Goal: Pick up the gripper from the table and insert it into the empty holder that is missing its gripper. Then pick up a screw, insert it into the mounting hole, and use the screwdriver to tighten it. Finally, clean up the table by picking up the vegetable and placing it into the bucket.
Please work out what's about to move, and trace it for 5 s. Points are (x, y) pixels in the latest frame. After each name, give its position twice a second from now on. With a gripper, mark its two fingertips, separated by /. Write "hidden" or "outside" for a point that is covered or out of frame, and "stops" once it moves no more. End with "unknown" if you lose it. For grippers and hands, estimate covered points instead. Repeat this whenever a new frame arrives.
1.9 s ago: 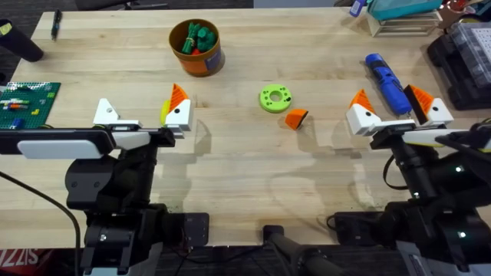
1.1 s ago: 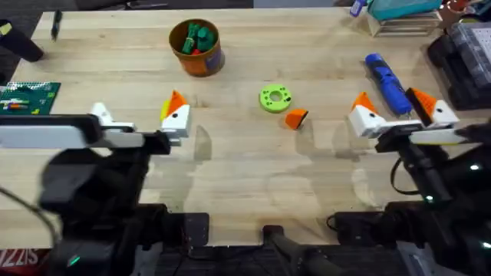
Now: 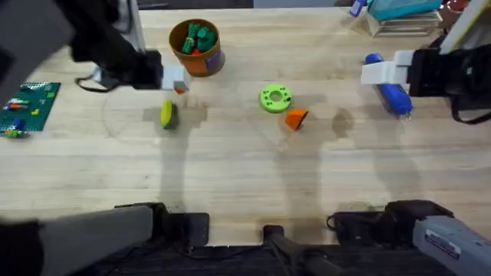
yellow and green toy corn: (168, 114) (161, 115) stops
left gripper: (119, 92)/(181, 92) (139, 108)/(173, 108) (138, 116)/(181, 118) (111, 80)/(192, 81) (107, 51)/(200, 58) (132, 56)/(211, 76) (155, 77)/(225, 105) (179, 98)/(239, 133) (182, 100)/(240, 136) stops
right gripper: (364, 82)/(391, 77) (362, 83)/(389, 78) (361, 83)/(387, 78) (361, 83)/(387, 78) (361, 83)/(387, 78) (361, 83)/(387, 78) (361, 83)/(387, 78) (361, 83)/(387, 78) (361, 83)/(387, 78) (339, 92)/(367, 85) (319, 104)/(346, 93)

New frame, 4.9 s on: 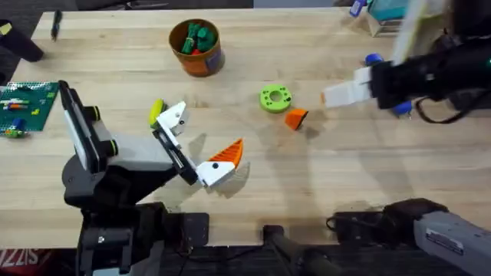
orange gripper finger: (296, 119) (296, 119) (296, 119) (296, 119) (296, 125) (303, 128) (301, 132) (281, 102) (260, 108) (239, 115) (225, 118)
right gripper: (322, 100)/(351, 90) (305, 120)/(328, 102) (290, 137)/(308, 112) (287, 135)/(301, 114) (293, 129)/(300, 121) (302, 127)/(307, 124) (300, 127)/(305, 131) (279, 98)/(285, 105) (260, 105)/(266, 112) (241, 112)/(247, 119) (227, 116)/(233, 123)

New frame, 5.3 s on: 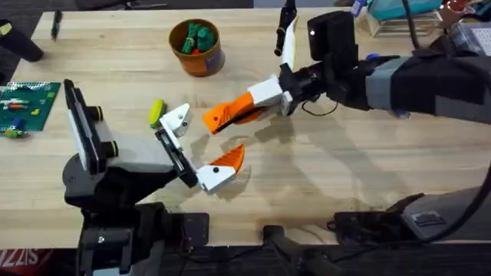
orange gripper finger: (221, 117) (214, 118) (208, 119) (206, 119) (205, 119) (203, 119) (199, 118) (195, 118) (189, 119) stops
right gripper: (223, 114)/(229, 122) (217, 115)/(223, 123) (210, 116)/(216, 123) (208, 116)/(214, 123) (207, 116)/(213, 123) (204, 116)/(210, 123) (200, 115)/(206, 123) (195, 115)/(202, 122) (189, 117)/(195, 124) stops

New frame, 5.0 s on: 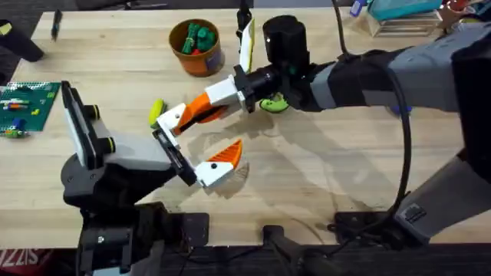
orange gripper finger: (191, 118) (191, 118) (191, 118) (196, 120) (198, 121) stops
left gripper: (184, 103)/(242, 139) (184, 103)/(242, 139) (184, 103)/(242, 139) (191, 106)/(245, 146) (205, 110)/(246, 149) (219, 115)/(247, 151) (224, 117)/(248, 152) stops
right gripper: (189, 114)/(195, 122) (188, 114)/(194, 122) (188, 114)/(194, 122) (191, 110)/(199, 123) (211, 99)/(222, 111) (230, 88)/(246, 99) (266, 93)/(285, 94) (281, 102)/(300, 95) (277, 106)/(293, 97) (281, 104)/(291, 97) (282, 103)/(290, 97)

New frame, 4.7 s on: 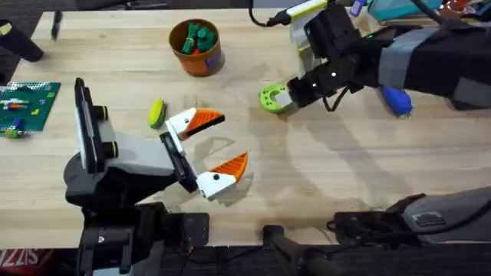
right gripper: (282, 103)/(290, 97) (282, 103)/(289, 97) (285, 101)/(288, 98) (285, 101)/(288, 98) (285, 101)/(288, 97) (287, 93)/(290, 90) (289, 83)/(292, 80) (265, 86)/(268, 83) (222, 98)/(226, 95) (188, 109)/(191, 106) (184, 118)/(187, 115)

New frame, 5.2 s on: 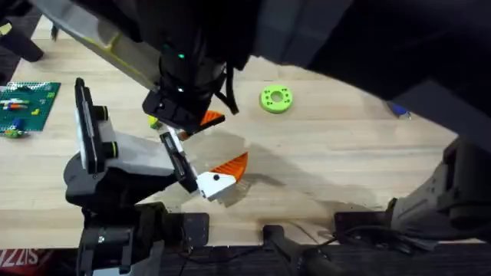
orange gripper finger: (201, 122) (201, 122) (201, 122) (201, 122) (201, 122) (201, 122) (201, 122) (201, 123) (201, 123) (203, 125) (208, 131)
left gripper: (224, 117)/(248, 152) (224, 117)/(248, 152) (224, 117)/(248, 152) (224, 117)/(248, 152) (224, 117)/(248, 152) (224, 117)/(248, 152) (224, 117)/(248, 152) (224, 117)/(248, 152) (224, 117)/(248, 152) (226, 119)/(246, 149) (229, 124)/(241, 142)
right gripper: (183, 121)/(186, 118) (183, 120)/(186, 117) (183, 122)/(186, 119) (183, 122)/(186, 119) (183, 122)/(187, 119) (184, 122)/(187, 119) (184, 123)/(187, 120) (180, 128)/(187, 118) (171, 138)/(185, 113) (180, 134)/(198, 103) (217, 116)/(238, 88)

